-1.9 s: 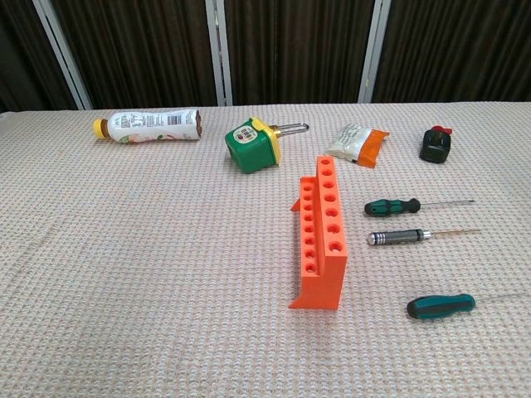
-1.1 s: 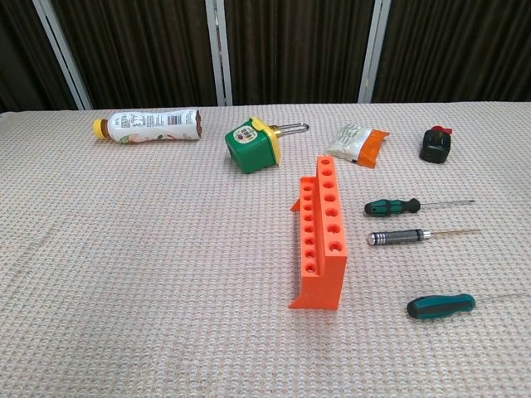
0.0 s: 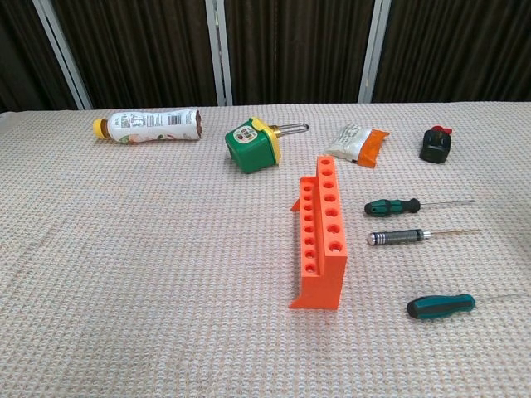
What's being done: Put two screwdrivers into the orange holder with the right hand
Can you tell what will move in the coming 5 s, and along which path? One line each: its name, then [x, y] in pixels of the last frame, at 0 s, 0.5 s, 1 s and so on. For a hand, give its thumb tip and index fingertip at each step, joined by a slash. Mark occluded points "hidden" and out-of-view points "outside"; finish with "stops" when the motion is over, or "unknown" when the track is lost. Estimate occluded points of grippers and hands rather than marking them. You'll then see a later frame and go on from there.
green and black screwdriver: [407, 206] [407, 206] [407, 206] [407, 206] [407, 206] [404, 206] [402, 206] [399, 169] [403, 119] [375, 81] [351, 65]
right robot hand: outside [479, 155]/[444, 122] [442, 178]/[412, 154] [417, 199]/[391, 180] [405, 214]/[383, 198] [400, 218]/[381, 204] [395, 217]/[379, 204] [396, 174]/[382, 155] [404, 110]/[393, 98] [379, 69]/[367, 55] [353, 53]/[342, 39]

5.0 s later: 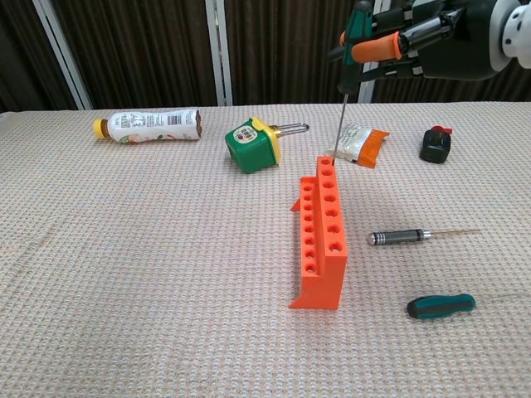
green and black screwdriver: [352, 65] [342, 70] [347, 76] [344, 104] [344, 134] [341, 150] [337, 155] [334, 156] stops
right robot hand: [354, 53]/[343, 39] [344, 58]/[332, 46] [350, 65]/[338, 52] [348, 92]/[337, 78] [348, 126]/[339, 110] [343, 144]/[333, 128] [339, 151]/[328, 133] [350, 158]/[332, 123] [420, 116]/[399, 84] [491, 133]/[462, 103] [498, 206]/[462, 180]

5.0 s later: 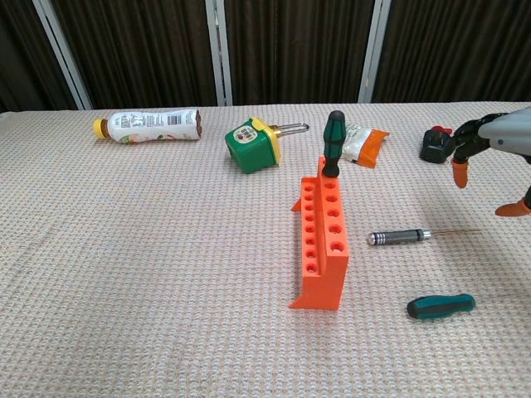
grey metal screwdriver with gold shaft: [411, 236] [411, 236] [411, 236] [412, 240] [412, 242] [418, 226] [434, 181] [463, 96] [484, 32] [494, 14] [486, 42]
right robot hand: [498, 211]/[461, 185] [451, 232]/[420, 210] [418, 247]/[392, 229] [410, 261]/[388, 244] [406, 264]/[387, 249] [410, 237]/[395, 225] [430, 181]/[418, 167] [472, 80]/[461, 62] [495, 21]/[485, 3] outside outside

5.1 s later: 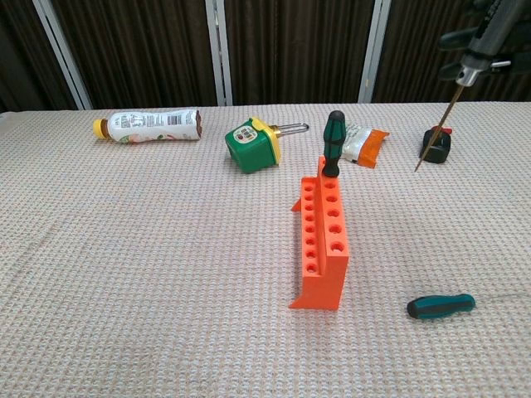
grey metal screwdriver with gold shaft: [480, 51] [436, 98] [390, 122] [348, 123] [341, 134] [350, 131] [355, 136] [353, 156] [349, 174] [348, 189] [346, 199]
right robot hand: outside [464, 61]/[436, 46] [409, 91]/[388, 75] [364, 88]/[346, 73] [353, 101]/[337, 86] [363, 98]/[346, 83] [369, 102]/[351, 88] [366, 125]/[348, 109] [361, 147]/[346, 129] [361, 163]/[347, 143] [361, 171]/[357, 152]

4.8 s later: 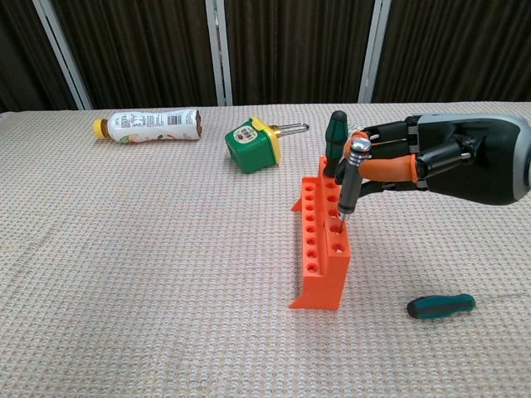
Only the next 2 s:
grey metal screwdriver with gold shaft: [348, 194] [342, 207] [332, 208] [324, 208] [324, 208]
right robot hand: [361, 169]/[348, 148] [361, 175]/[371, 158] [375, 155]/[380, 137] [409, 133]/[402, 108] [499, 111]/[463, 58]

